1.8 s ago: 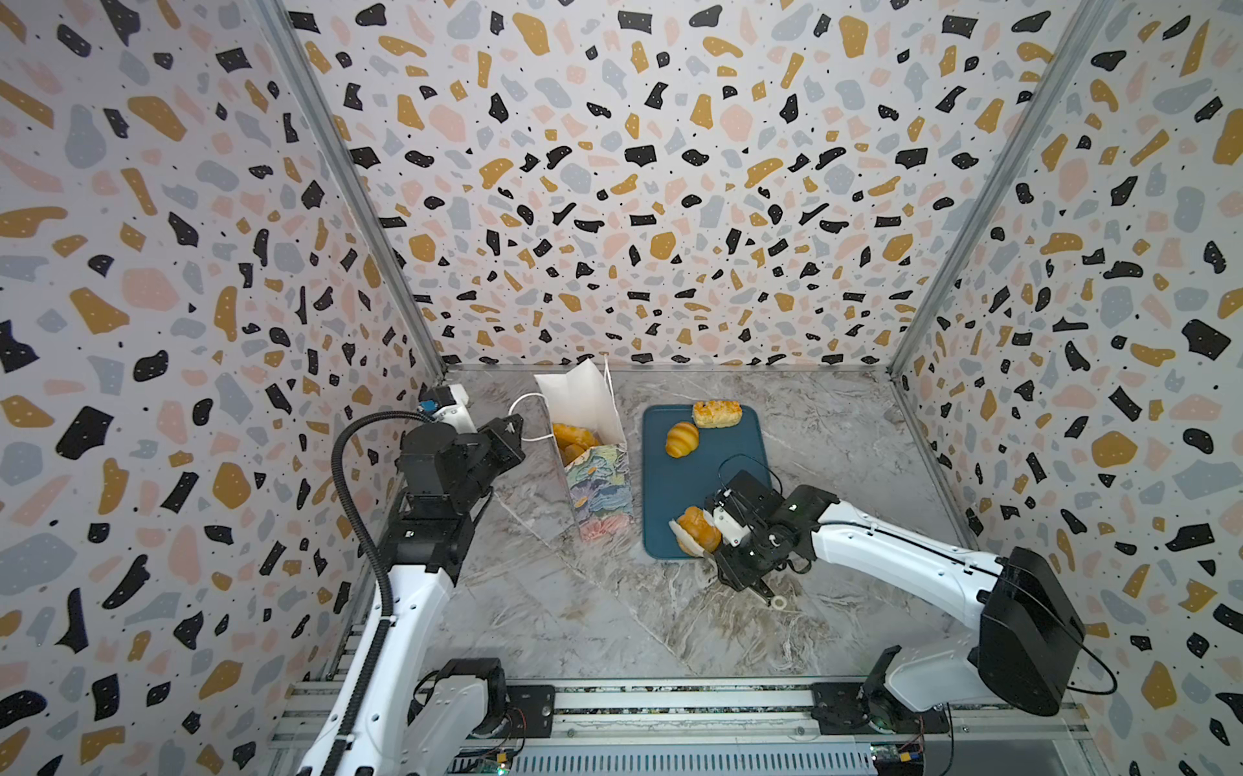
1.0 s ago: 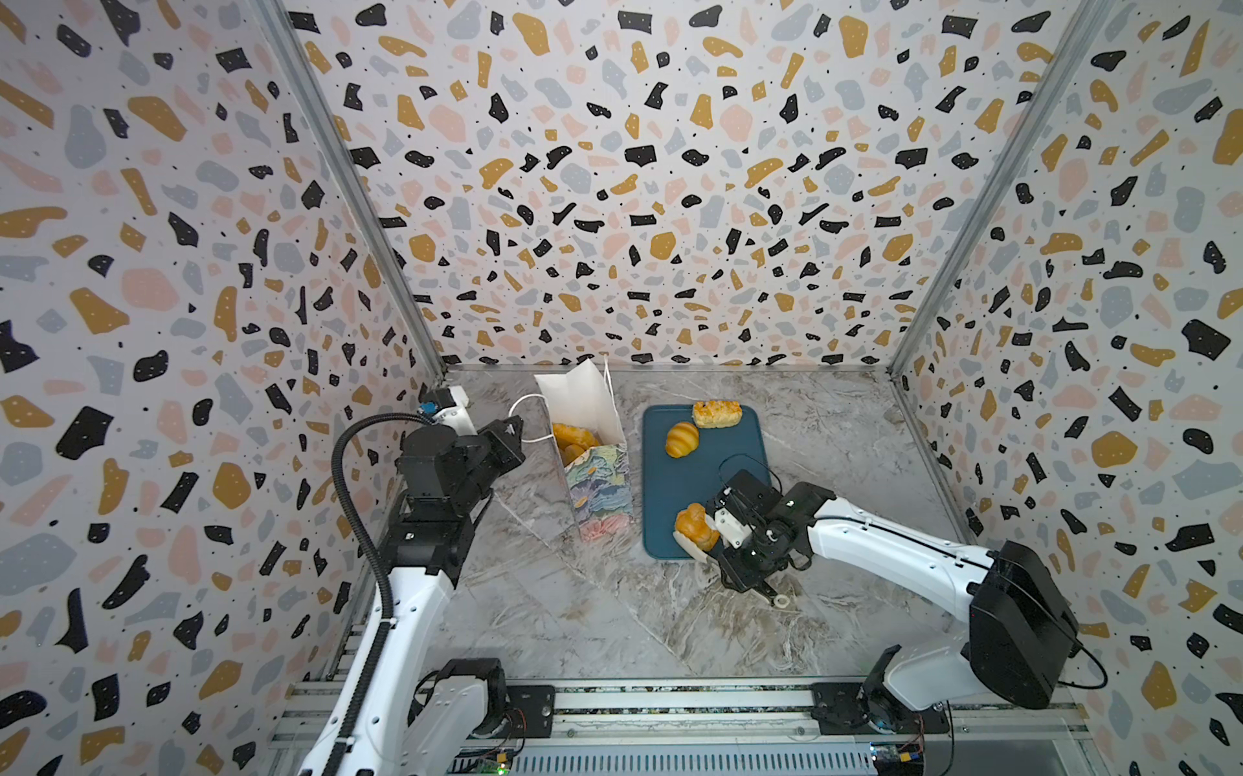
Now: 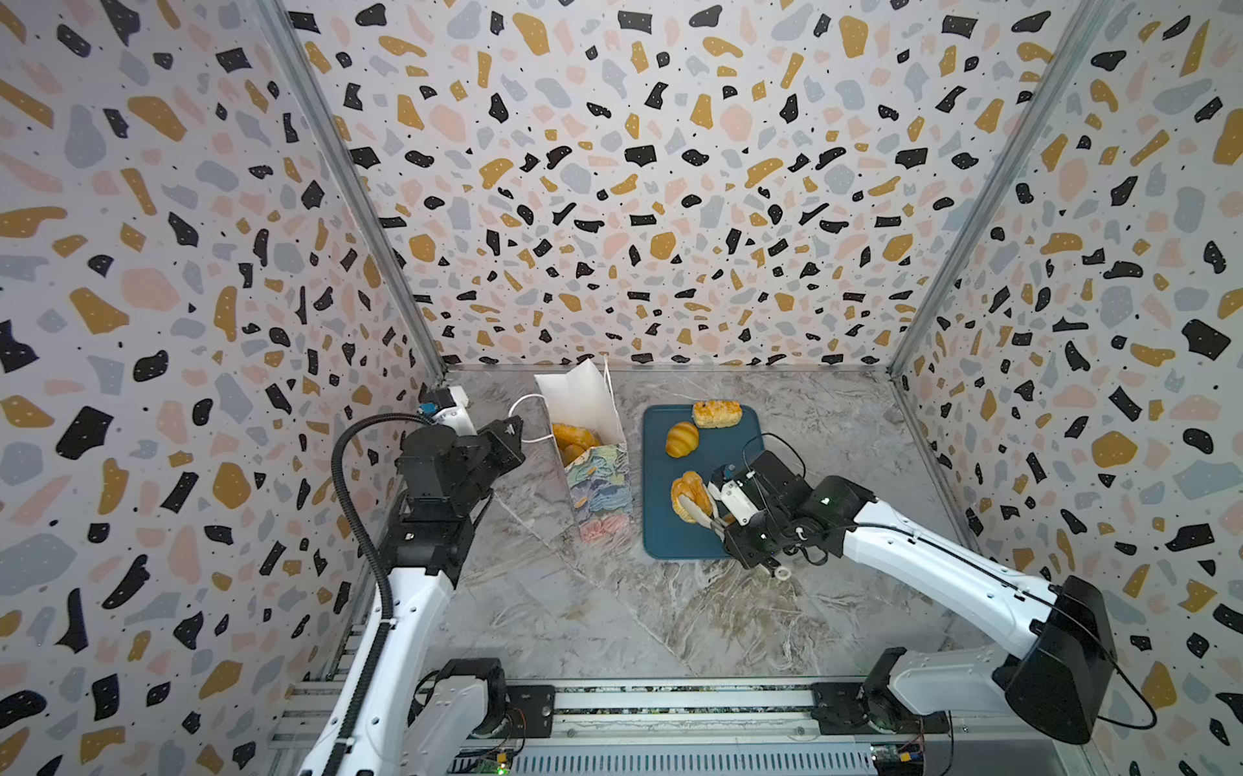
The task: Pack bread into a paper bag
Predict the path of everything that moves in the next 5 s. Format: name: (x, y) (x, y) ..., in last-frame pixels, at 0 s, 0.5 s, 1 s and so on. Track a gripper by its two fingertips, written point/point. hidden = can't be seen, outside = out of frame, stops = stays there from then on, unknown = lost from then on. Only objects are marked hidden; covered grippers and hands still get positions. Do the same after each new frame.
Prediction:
golden knotted bread roll: (689, 497) (676, 443) (662, 389) (647, 356) (618, 351) (585, 357) (579, 378) (579, 401) (577, 438) (577, 448) (577, 448)
white-tipped tongs: (732, 535) (720, 491) (708, 446) (695, 417) (673, 411) (648, 417) (638, 431) (632, 445) (631, 445) (659, 424) (686, 431)
right gripper: (726, 543)/(738, 532) (715, 500)/(727, 489) (703, 456)/(716, 446) (689, 430)/(704, 420) (667, 426)/(682, 415) (642, 433)/(658, 421) (633, 446)/(649, 434) (628, 461)/(644, 447) (626, 464)/(646, 445) (646, 447)/(672, 430) (673, 453)/(699, 438)

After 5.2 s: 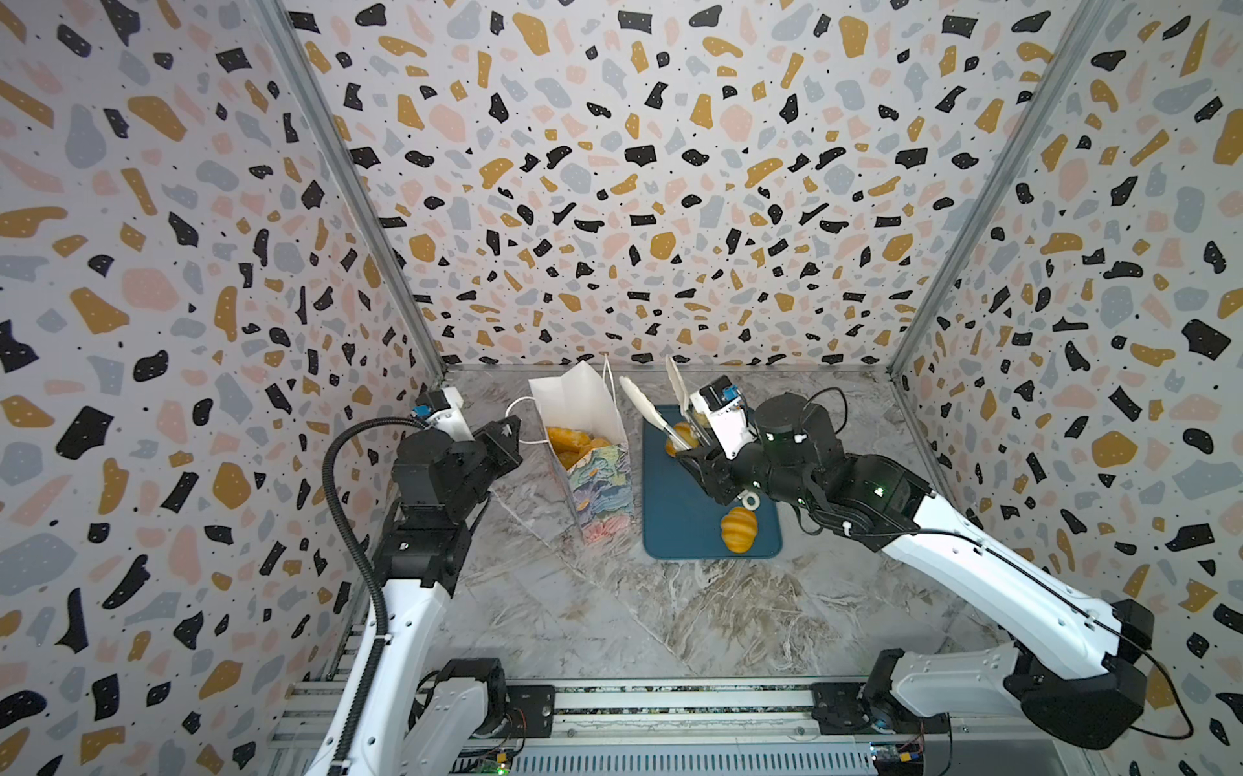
striped oval bread roll: (738, 530) (738, 530) (738, 530) (738, 530) (738, 530) (738, 530) (737, 530) (735, 530) (733, 526) (728, 510) (722, 480)
white-tipped tongs: (695, 436) (718, 459) (730, 488) (742, 516) (763, 539) (769, 557) (769, 559) (769, 561) (768, 560) (762, 546) (758, 523)
right gripper: (684, 458)/(709, 444) (708, 479)/(732, 467) (721, 506)/(744, 495) (732, 532)/(755, 520) (754, 555)/(775, 543) (759, 568)/(779, 557) (759, 568)/(777, 557) (759, 568)/(775, 558) (759, 566)/(772, 556) (754, 553)/(768, 544) (750, 531)/(764, 521)

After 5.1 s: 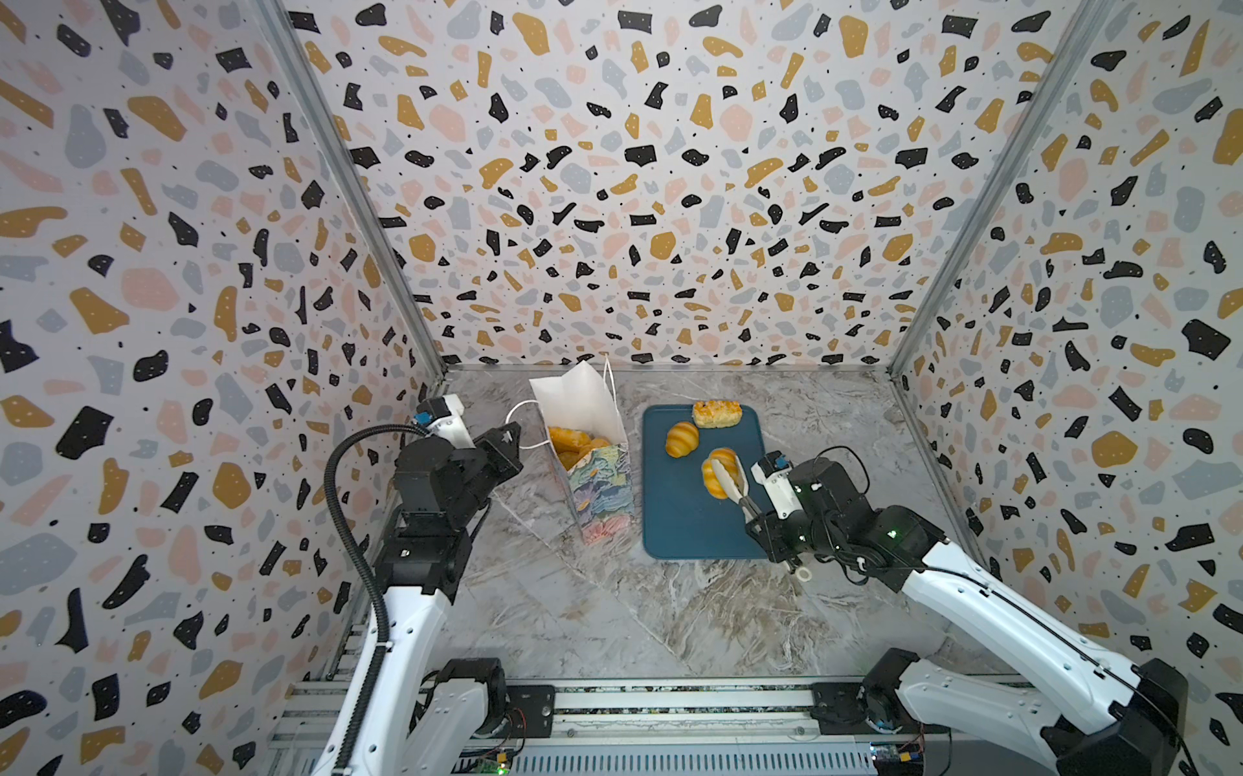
striped oval bread roll: (721, 473) (712, 441) (699, 406) (684, 371) (657, 357) (621, 354) (587, 371) (577, 401) (578, 426) (585, 448) (585, 448)
white-tipped tongs: (757, 518) (751, 489) (738, 456) (723, 423) (702, 412) (673, 410) (646, 422) (633, 440) (635, 445) (644, 435) (667, 423)
right gripper: (750, 526)/(763, 516) (743, 498)/(758, 489) (731, 468)/(746, 458) (717, 436)/(732, 427) (696, 427)/(711, 417) (667, 427)/(682, 416) (640, 440)/(656, 428) (628, 457)/(643, 445) (631, 463)/(646, 449) (633, 457)/(657, 442) (654, 448)/(681, 431)

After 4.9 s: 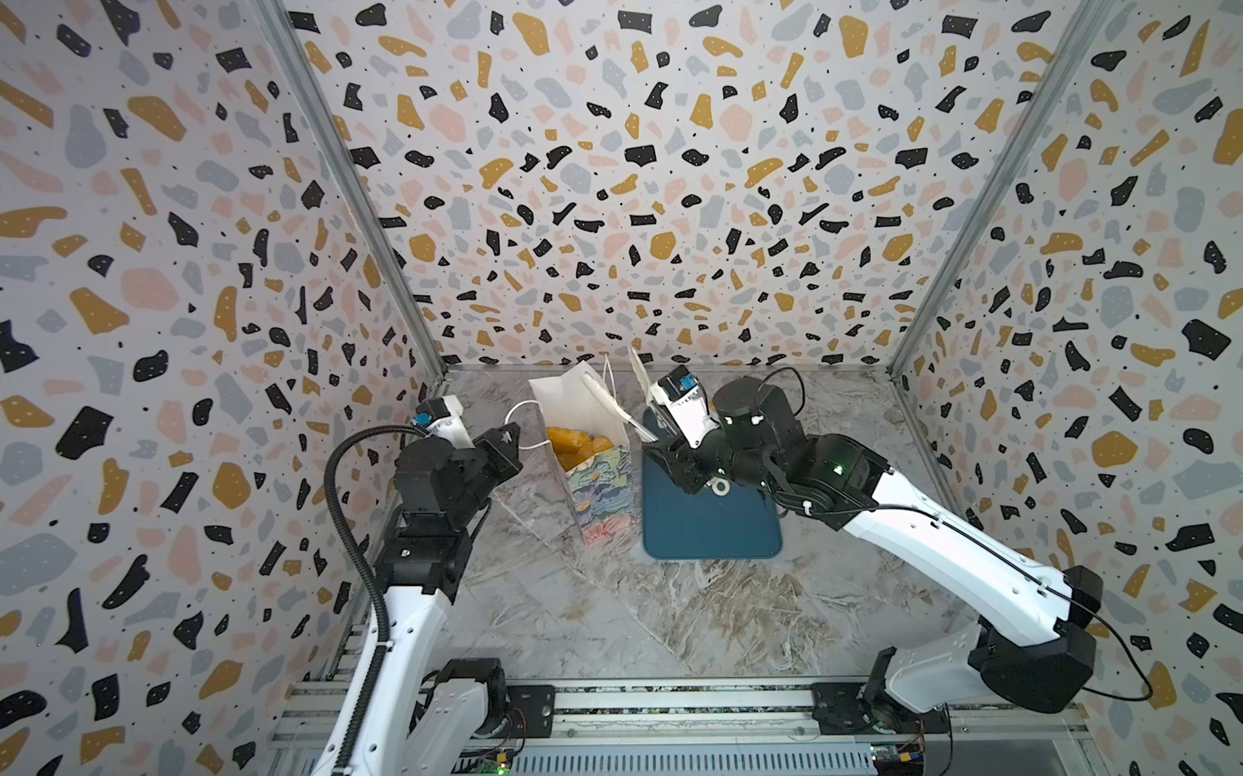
white-tipped tongs: (662, 423) (688, 423) (719, 421) (734, 423) (726, 433) (726, 436) (718, 446) (713, 449) (711, 454) (705, 456) (701, 460)
right gripper: (649, 448)/(676, 431) (674, 448)/(701, 433) (705, 442)/(730, 431) (721, 440)/(746, 431) (713, 444)/(738, 435) (713, 448)/(736, 438) (707, 456)/(728, 446) (703, 459)/(724, 449) (702, 462)/(721, 452) (695, 462)/(715, 452) (693, 464)/(709, 454)

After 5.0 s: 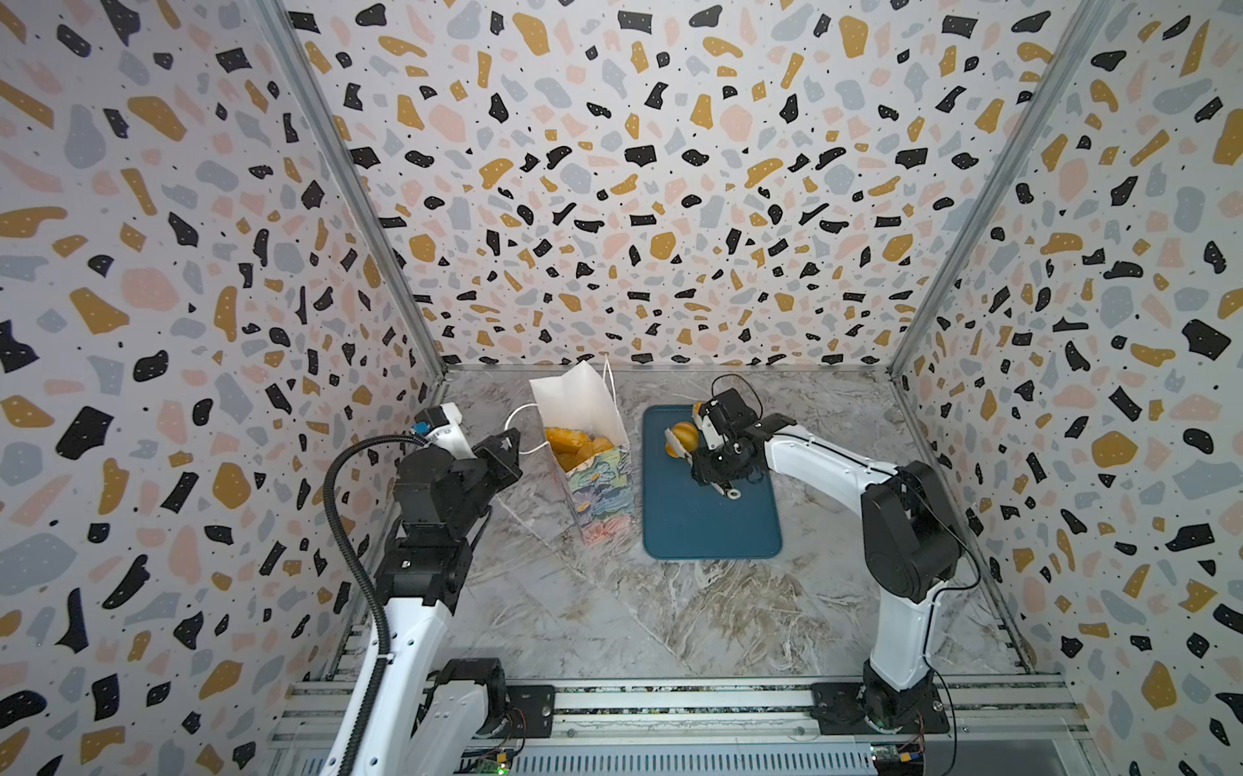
small golden croissant: (682, 440) (682, 440) (682, 440) (686, 438) (689, 432) (688, 425) (680, 415) (668, 402) (657, 381) (642, 363) (608, 355)
white-tipped tongs: (701, 460) (699, 458) (699, 461) (707, 463) (714, 461) (717, 458) (711, 456) (703, 446) (697, 432) (686, 420) (659, 412)
right gripper: (693, 464)/(709, 454) (691, 462)/(707, 452) (693, 464)/(706, 456) (701, 468)/(713, 460) (708, 468)/(721, 460) (711, 466)/(724, 458) (705, 466)/(719, 458) (697, 458)/(711, 448) (690, 445)/(704, 435) (679, 434)/(694, 424) (655, 430)/(670, 419)

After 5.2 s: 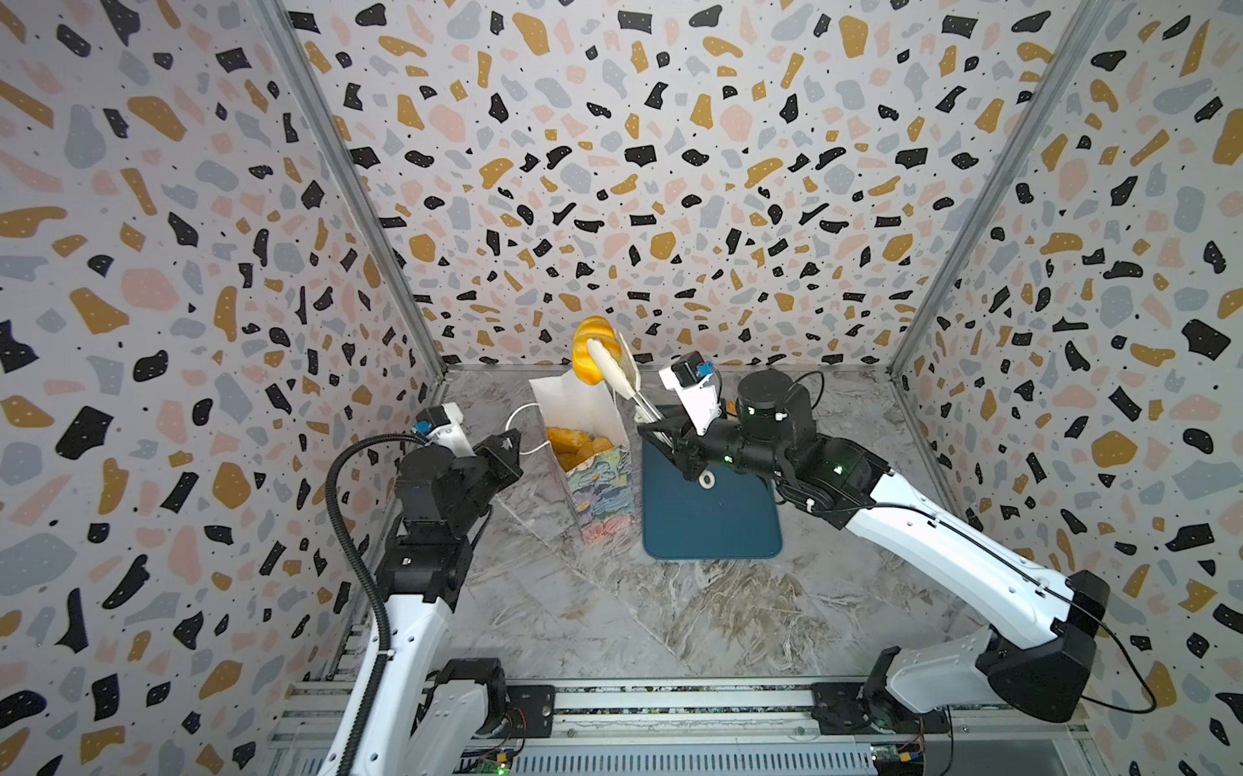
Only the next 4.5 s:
small golden croissant: (594, 351) (589, 375) (583, 398) (588, 430) (595, 445) stops
white-tipped tongs: (649, 409) (644, 426) (639, 442) (636, 447) (638, 440) (658, 425) (689, 412) (718, 408) (746, 404) (753, 411)
right gripper: (645, 429)/(660, 417) (639, 444)/(655, 432) (633, 459)/(649, 448) (630, 465)/(649, 450) (630, 460)/(653, 443) (648, 447)/(673, 431) (678, 433)/(703, 418) (712, 425)/(731, 411) (747, 417)/(760, 403) (758, 420)/(768, 408)

